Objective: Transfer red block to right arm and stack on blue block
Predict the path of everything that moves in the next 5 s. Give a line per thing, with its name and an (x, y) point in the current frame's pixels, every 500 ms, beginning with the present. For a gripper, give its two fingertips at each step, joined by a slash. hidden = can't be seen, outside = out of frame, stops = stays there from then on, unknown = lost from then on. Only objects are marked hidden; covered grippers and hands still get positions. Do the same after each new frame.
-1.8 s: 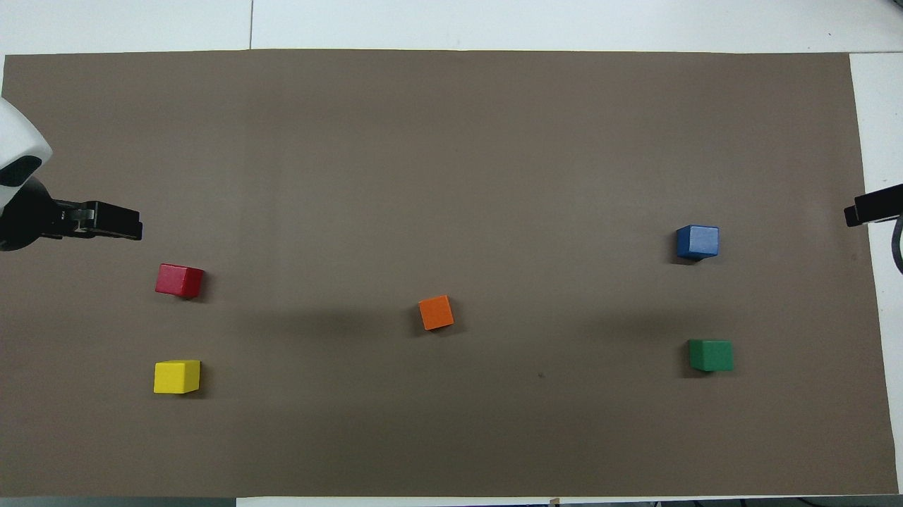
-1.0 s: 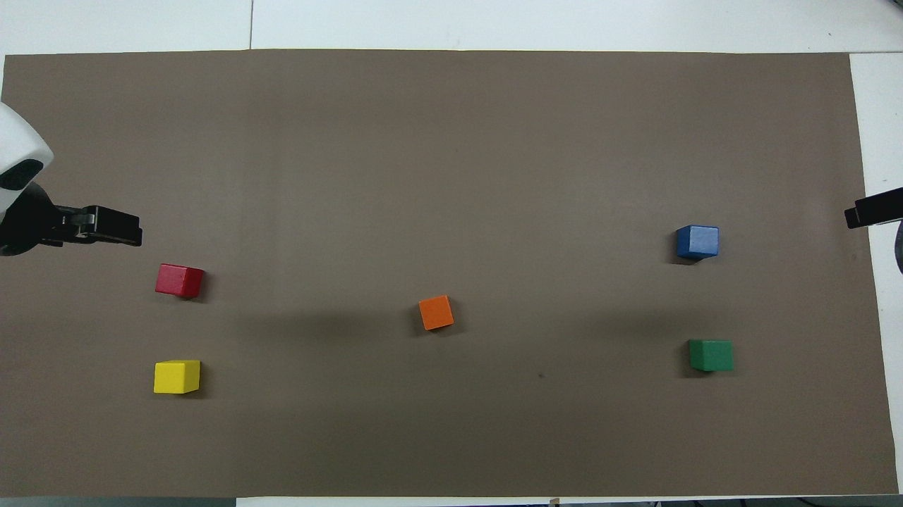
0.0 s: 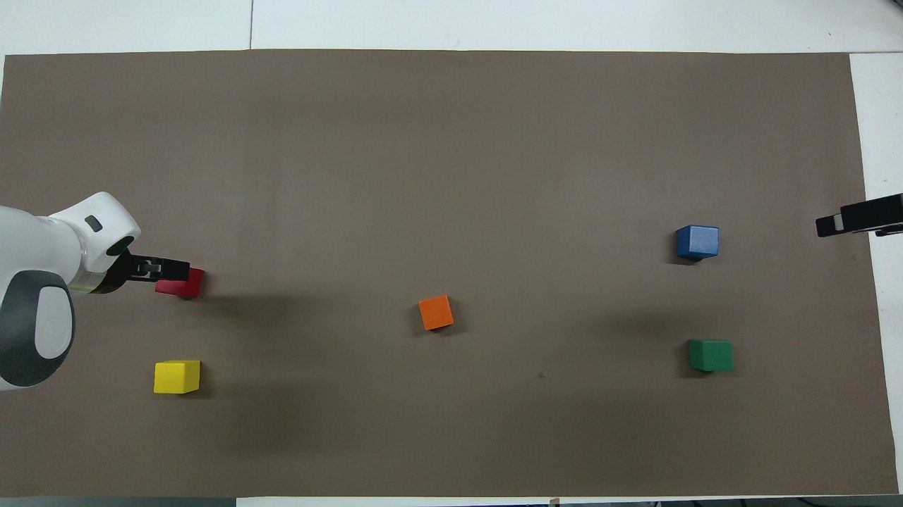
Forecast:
red block: (179, 280) (179, 280) (179, 280) (174, 276) (166, 257) (170, 240) (228, 252) (288, 253) (335, 238) (358, 208) (376, 209)
robot's left gripper: (180, 269)/(124, 266) (196, 279)/(144, 278) (196, 281)/(146, 279) (190, 280)/(161, 278) (140, 235)/(107, 244) (184, 221)/(160, 250) (230, 233)/(214, 272) (291, 231)/(278, 277) (334, 222)/(324, 270) (358, 178)/(356, 229) (375, 183)/(373, 233)
robot's right gripper: (878, 226)/(823, 227) (805, 240)/(776, 239) (739, 241)/(733, 239) (689, 248)/(698, 245) (627, 245)/(653, 239) (567, 255)/(609, 248) (512, 256)/(565, 243) (460, 253)/(504, 248) (424, 250)/(470, 247) (394, 246)/(446, 243) (372, 222)/(427, 220)

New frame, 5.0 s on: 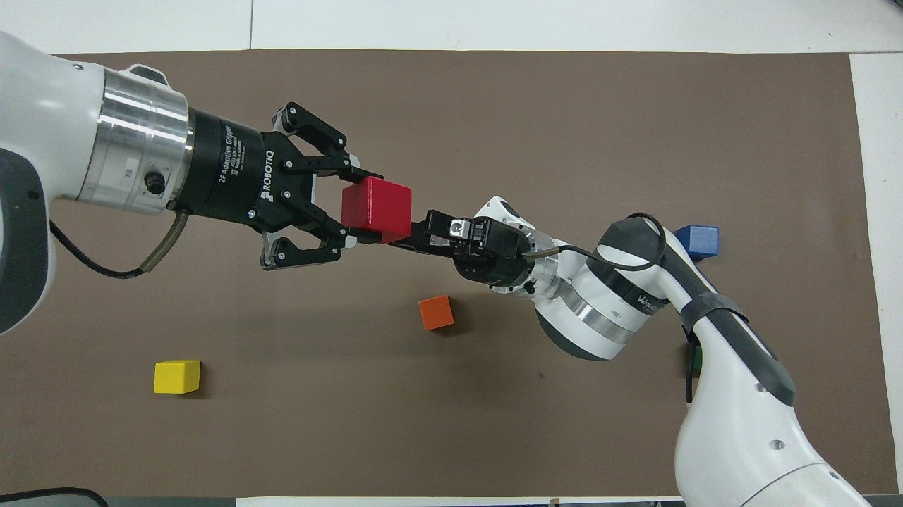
red block: (377, 210) (384, 213) (384, 213) (386, 209) (402, 202) (440, 183) (487, 162) (537, 164) (588, 188) (626, 218) (682, 229)
robot's left gripper: (376, 184)/(374, 233) (383, 188)/(381, 237) (383, 188)/(381, 238) (381, 181)/(379, 243) (375, 167)/(371, 255) (370, 167)/(367, 255) (324, 171)/(309, 255) (228, 186)/(182, 249) (178, 216)/(107, 249) (147, 236)/(67, 248) (139, 238)/(58, 245)
robot's right gripper: (371, 221)/(426, 220) (369, 218)/(419, 216) (368, 216)/(401, 214) (369, 214)/(402, 212) (380, 202)/(414, 200) (425, 177)/(457, 172) (470, 157)/(497, 145) (517, 157)/(542, 141) (580, 187)/(597, 170) (620, 218)/(617, 206) (680, 227)/(659, 220)

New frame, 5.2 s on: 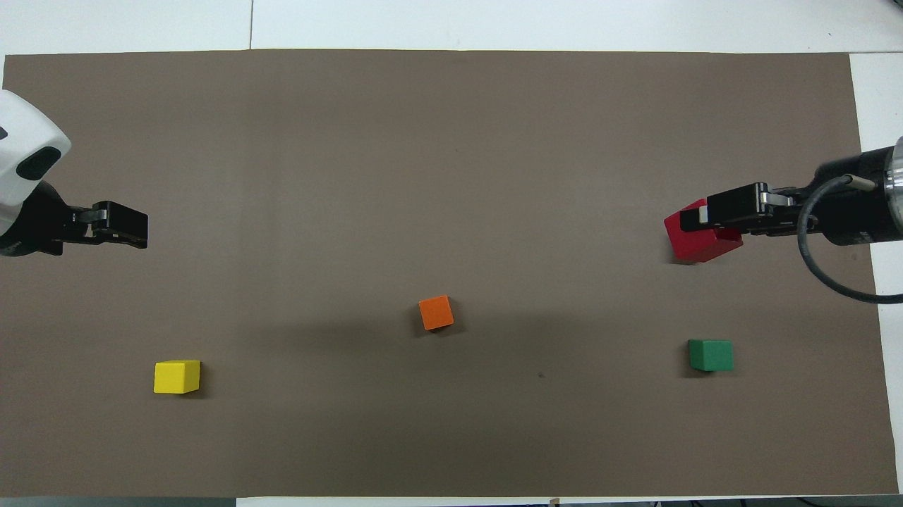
red block: (703, 231) (756, 244) (747, 248) (728, 248) (727, 242) (716, 235) stops
robot's left gripper: (139, 238)/(58, 245) (129, 237)/(49, 246) (136, 237)/(55, 245) (130, 236)/(49, 245) (130, 238)/(50, 248) (128, 239)/(48, 248) (127, 240)/(47, 249) (120, 239)/(39, 248) (124, 237)/(43, 245) (131, 230)/(51, 239) (136, 230)/(58, 239)
robot's right gripper: (709, 226)/(681, 221) (773, 233)/(732, 233) (765, 240)/(725, 241) (740, 242)/(703, 244) (741, 234)/(707, 234) (728, 227)/(696, 227) (723, 226)/(692, 226) (722, 227)/(691, 227) (736, 229)/(683, 228) (783, 222)/(721, 225) (847, 223)/(775, 228)

